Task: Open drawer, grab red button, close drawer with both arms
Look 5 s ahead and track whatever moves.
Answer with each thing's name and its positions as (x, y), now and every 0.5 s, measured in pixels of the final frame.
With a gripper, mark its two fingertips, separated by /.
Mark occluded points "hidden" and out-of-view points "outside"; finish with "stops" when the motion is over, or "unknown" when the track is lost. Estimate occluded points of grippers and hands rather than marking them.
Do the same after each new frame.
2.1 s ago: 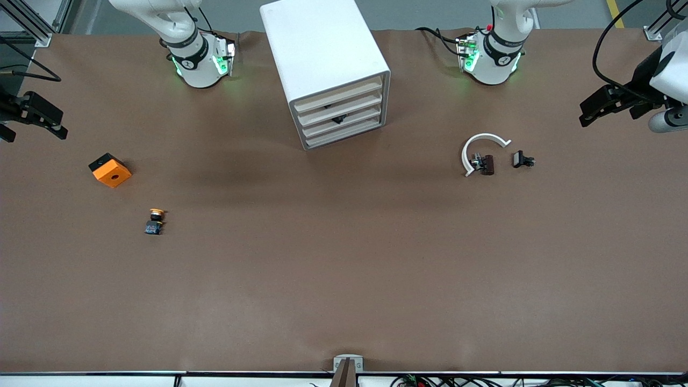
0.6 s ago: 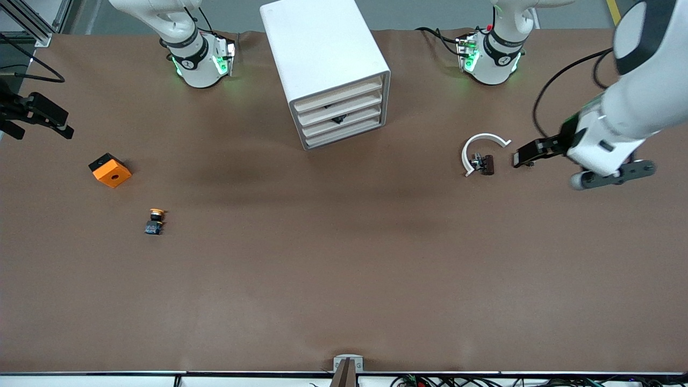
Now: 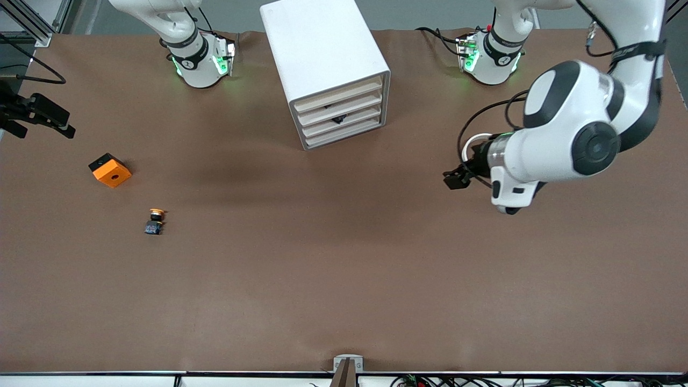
white drawer: (331, 88) (331, 88) (331, 88) (331, 88) (331, 88) (331, 88) (331, 88) (332, 89) (335, 96) (339, 108) (341, 115)
red push button: hidden hidden hidden hidden hidden hidden hidden hidden (335, 107) (340, 118) (342, 125)
robot's left gripper: (448, 175)/(474, 151) (416, 179)/(429, 147) (384, 166)/(390, 136) (370, 153)/(372, 128) (358, 128)/(360, 109) (351, 115)/(351, 102) (349, 109)/(350, 105) (349, 107)/(349, 104) (354, 118)/(354, 114) (361, 134)/(361, 131) (365, 143)/(365, 139)
robot's right gripper: (27, 134)/(72, 134) (29, 133)/(74, 133) (30, 133)/(74, 133) (31, 133)/(75, 133) (31, 132)/(76, 132) (31, 132)/(76, 132) (29, 132)/(73, 132) (22, 131)/(66, 132) (31, 141)/(74, 142) (46, 154)/(87, 156) (62, 177)/(100, 179)

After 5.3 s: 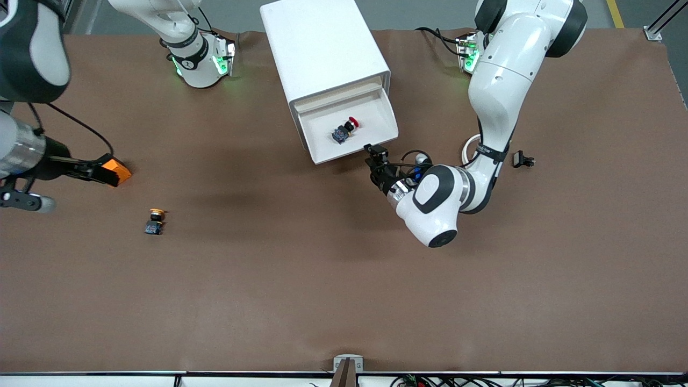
red push button: (344, 130) (344, 130) (344, 130) (344, 130) (344, 130) (344, 130) (344, 130) (344, 134) (310, 156) (261, 187) (211, 218)
robot's left gripper: (367, 156)/(365, 145) (380, 188)/(379, 161) (421, 218)/(421, 184) (460, 229)/(464, 192) (491, 224)/(510, 192) (532, 202)/(565, 180) (557, 177)/(598, 164) (577, 165)/(617, 153) (574, 143)/(615, 134) (588, 138)/(631, 133) (575, 137)/(619, 134)
robot's right gripper: (78, 174)/(115, 182) (190, 154)/(223, 171) (270, 140)/(297, 160) (315, 129)/(341, 147) (326, 125)/(351, 142) (329, 124)/(353, 142) (332, 127)/(351, 141) (335, 131)/(346, 140) (317, 151)/(328, 159) (254, 193)/(268, 197) (206, 227)/(220, 228)

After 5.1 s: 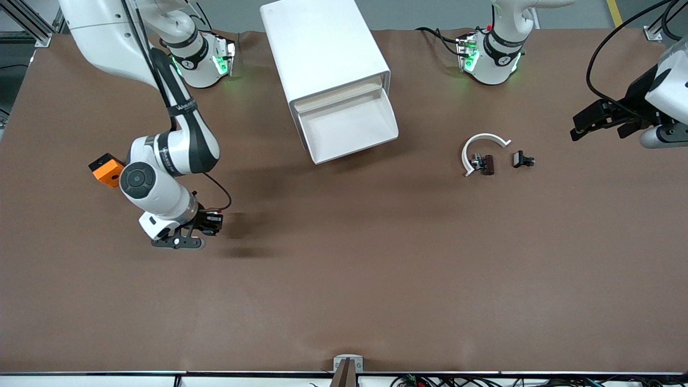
red push button: (204, 223) (189, 222) (179, 220) (180, 219) (180, 220) (182, 222) stops
robot's left gripper: (574, 137)/(617, 134) (567, 136)/(613, 133) (562, 131)/(608, 128) (563, 132)/(609, 129) (552, 140)/(598, 138) (502, 159)/(544, 157) (433, 184)/(469, 184) (387, 197)/(420, 193) (355, 190)/(384, 182) (345, 170)/(372, 161) (342, 149)/(369, 140)
robot's right gripper: (203, 229)/(216, 229) (182, 231)/(195, 231) (172, 226)/(184, 226) (174, 225)/(186, 225) (175, 226)/(187, 226) (176, 228)/(188, 229) (175, 229)/(189, 230) (166, 231)/(193, 232) (140, 217)/(171, 216) (104, 201)/(140, 200) (77, 180)/(116, 179)

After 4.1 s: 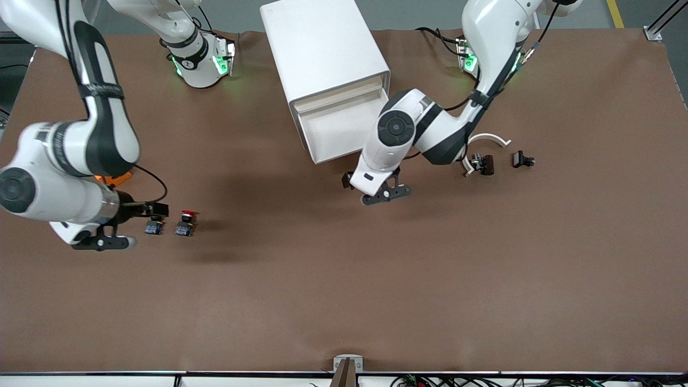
white drawer: (343, 120) (341, 115) (339, 108) (333, 93) stops
robot's left gripper: (352, 185)/(381, 178) (343, 166)/(369, 156) (340, 146)/(368, 137) (335, 128)/(363, 122) (334, 124)/(361, 117) (333, 123)/(360, 116) (346, 158)/(373, 148) (393, 207)/(422, 194) (464, 235)/(492, 216) (533, 232)/(567, 216) (569, 189)/(613, 179)
robot's right gripper: (133, 213)/(165, 212) (98, 199)/(135, 198) (71, 178)/(111, 177) (33, 167)/(77, 167) (23, 152)/(68, 151) (23, 137)/(68, 135) (24, 124)/(67, 123) (22, 122)/(66, 120) (19, 125)/(65, 124) stops

